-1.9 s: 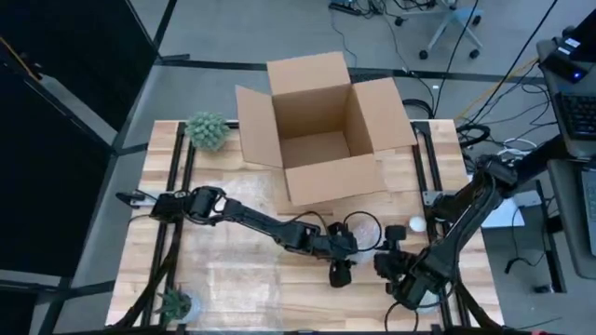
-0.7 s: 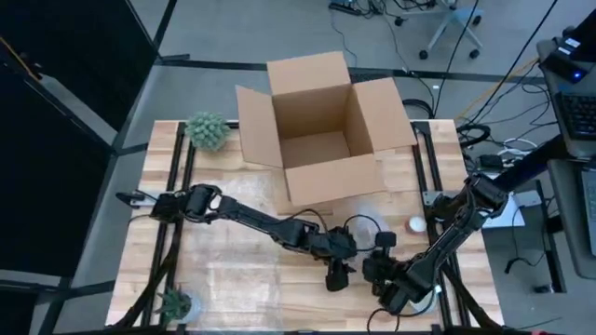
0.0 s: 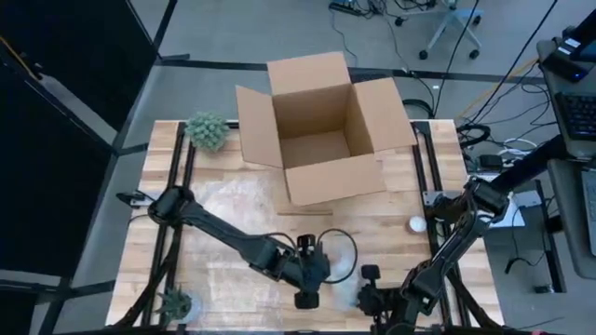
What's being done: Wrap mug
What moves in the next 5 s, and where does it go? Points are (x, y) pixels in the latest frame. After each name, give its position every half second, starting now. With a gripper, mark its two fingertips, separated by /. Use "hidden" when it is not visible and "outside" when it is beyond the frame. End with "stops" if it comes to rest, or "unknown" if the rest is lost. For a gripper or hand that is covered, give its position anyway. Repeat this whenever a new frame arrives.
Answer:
white mug: (345, 290) (344, 294) (341, 294) (338, 294) (336, 294) (341, 292) (344, 283) (337, 275) (330, 266) (336, 264) (339, 267)
clear bubble wrap sheet: (343, 274) (344, 282) (341, 284) (338, 286) (338, 290) (345, 288) (350, 279) (343, 273) (336, 266) (342, 259) (346, 259)
left gripper: (329, 278)/(326, 285) (356, 282)/(353, 286) (346, 278)/(343, 287) (334, 271)/(331, 286) (314, 262)/(311, 282) (311, 264)/(307, 285) (318, 262)/(315, 283) (317, 261)/(314, 282) (316, 261)/(314, 281) (325, 261)/(323, 280) (332, 266)/(330, 278)
right gripper: (355, 298)/(356, 305) (351, 303)/(351, 311) (350, 302)/(350, 310) (349, 303)/(349, 310) (351, 308)/(351, 316) (353, 305)/(350, 315) (349, 296)/(341, 308) (342, 289)/(334, 302) (334, 283)/(326, 296) (337, 279)/(327, 294) (349, 278)/(333, 301)

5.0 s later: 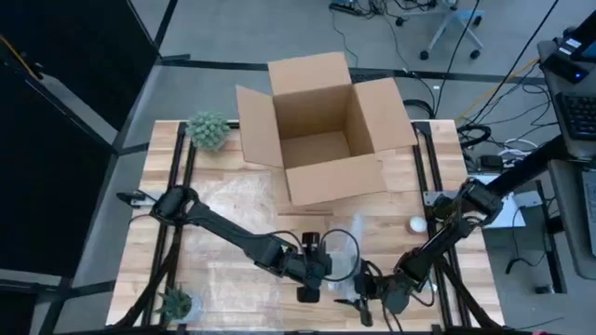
clear bubble wrap sheet: (346, 259) (349, 261) (352, 263) (354, 263) (356, 263) (359, 265) (360, 266) (360, 267) (359, 267) stops
right gripper: (349, 278)/(333, 301) (359, 269)/(351, 290) (368, 260)/(368, 280) (372, 252)/(376, 272) (381, 241)/(380, 262) (387, 233)/(381, 254) (381, 238)/(373, 258) (375, 244)/(368, 264) (369, 247)/(364, 268) (365, 251)/(361, 271) (362, 253)/(361, 266)

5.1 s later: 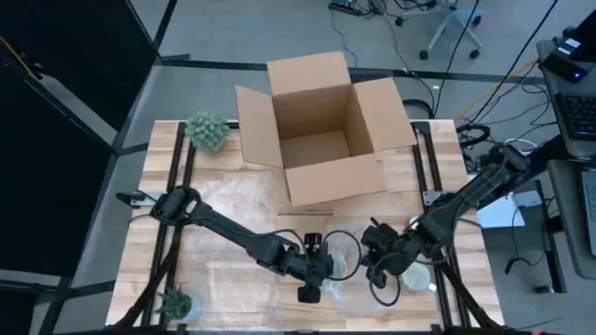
clear bubble wrap sheet: (354, 269) (349, 270) (348, 269) (348, 270) (347, 271) (344, 270) (342, 270) (337, 269) (338, 270) stops
left gripper: (332, 269)/(331, 275) (332, 269)/(331, 275) (338, 262)/(336, 278) (344, 259)/(343, 277) (347, 256)/(345, 275) (344, 253)/(342, 273) (339, 252)/(336, 271) (327, 253)/(324, 272) (327, 252)/(324, 272) (331, 254)/(328, 273) (341, 251)/(339, 269)
right gripper: (361, 253)/(360, 262) (346, 256)/(345, 262) (349, 255)/(347, 261) (356, 259)/(355, 265) (359, 260)/(358, 267) (356, 257)/(356, 263) (353, 255)/(352, 261) (346, 255)/(345, 261) (343, 254)/(344, 261) (349, 256)/(352, 266) (358, 255)/(361, 275)

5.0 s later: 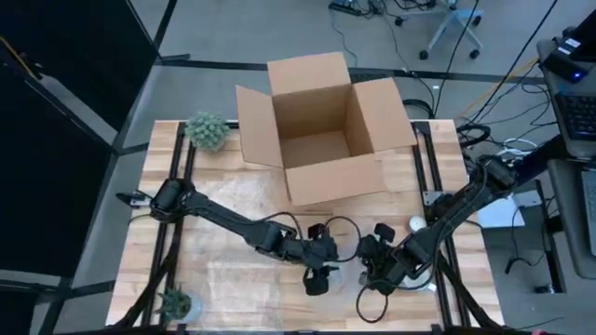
clear bubble wrap sheet: (342, 273) (342, 274) (343, 274) (346, 270) (348, 268) (351, 267) (352, 267) (353, 267) (354, 267) (351, 267) (349, 266)
left gripper: (341, 251)/(339, 269) (326, 244)/(325, 262) (330, 258)/(328, 276) (335, 258)/(332, 276) (340, 255)/(337, 273) (349, 257)/(347, 271) (350, 261)/(348, 271) (349, 263)/(348, 271) (349, 264)/(348, 272) (345, 262)/(342, 276) (330, 254)/(327, 274)
right gripper: (358, 255)/(361, 275) (364, 256)/(366, 276) (353, 258)/(359, 277) (350, 258)/(355, 278) (349, 258)/(354, 278) (349, 259)/(353, 279) (350, 260)/(355, 279) (355, 273)/(358, 288) (360, 290)/(361, 300) (344, 264)/(345, 278) (345, 260)/(346, 277)

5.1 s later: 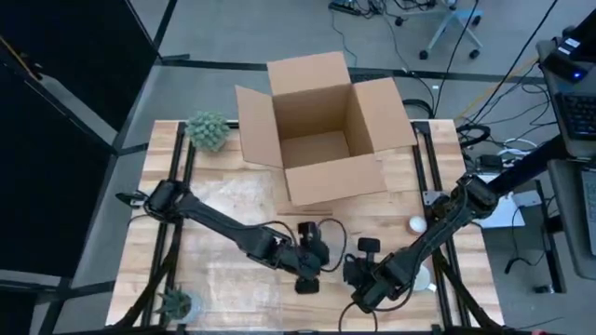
white mug: (347, 263) (347, 263) (347, 263) (347, 263) hidden hidden hidden hidden hidden hidden (352, 292)
clear bubble wrap sheet: (348, 266) (348, 266) (349, 266) (349, 266) (349, 266) (349, 266) (348, 266) (348, 267) (349, 271) (350, 275) (350, 287)
left gripper: (327, 252)/(323, 273) (344, 238)/(342, 255) (354, 258)/(348, 270) (355, 261)/(348, 271) (355, 262)/(348, 271) (355, 262)/(348, 271) (355, 262)/(348, 271) (354, 262)/(348, 272) (353, 266)/(345, 276) (351, 270)/(343, 281) (336, 280)/(332, 291)
right gripper: (346, 260)/(346, 277) (345, 260)/(346, 277) (346, 261)/(347, 278) (349, 262)/(350, 281) (343, 259)/(345, 277) (340, 263)/(343, 279) (338, 261)/(340, 274) (340, 261)/(341, 271) (342, 268)/(343, 277) (344, 274)/(345, 283) (345, 286)/(346, 295)

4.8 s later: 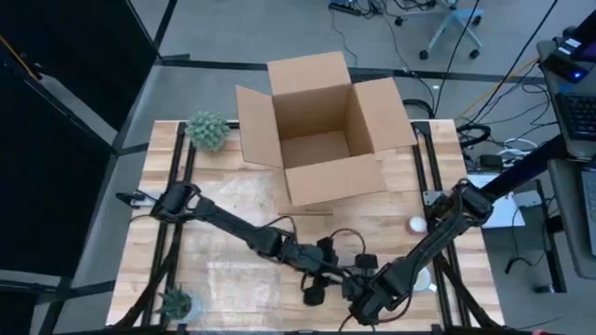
white mug: hidden (345, 290) (324, 249) (308, 185) (311, 169) (313, 154) (314, 144) (312, 142) stops
clear bubble wrap sheet: (350, 277) (341, 289) (318, 248) (305, 184) (308, 168) (310, 152) (311, 142) (309, 141) stops
left gripper: (350, 272)/(342, 284) (316, 284)/(314, 294) (288, 272)/(287, 281) (275, 252)/(273, 262) (273, 245)/(272, 256) (270, 239)/(272, 249) (267, 236)/(269, 246) (261, 240)/(263, 249) (256, 244)/(258, 252) (249, 252)/(251, 260) (251, 259)/(252, 269)
right gripper: (345, 278)/(346, 287) (344, 291)/(345, 300) (334, 256)/(335, 264) (319, 192)/(319, 201) (316, 175)/(314, 182) (313, 157)/(309, 164) (320, 155)/(316, 162) (341, 177)/(340, 185) (362, 198)/(364, 208) (384, 235)/(385, 247) (397, 277)/(395, 289)

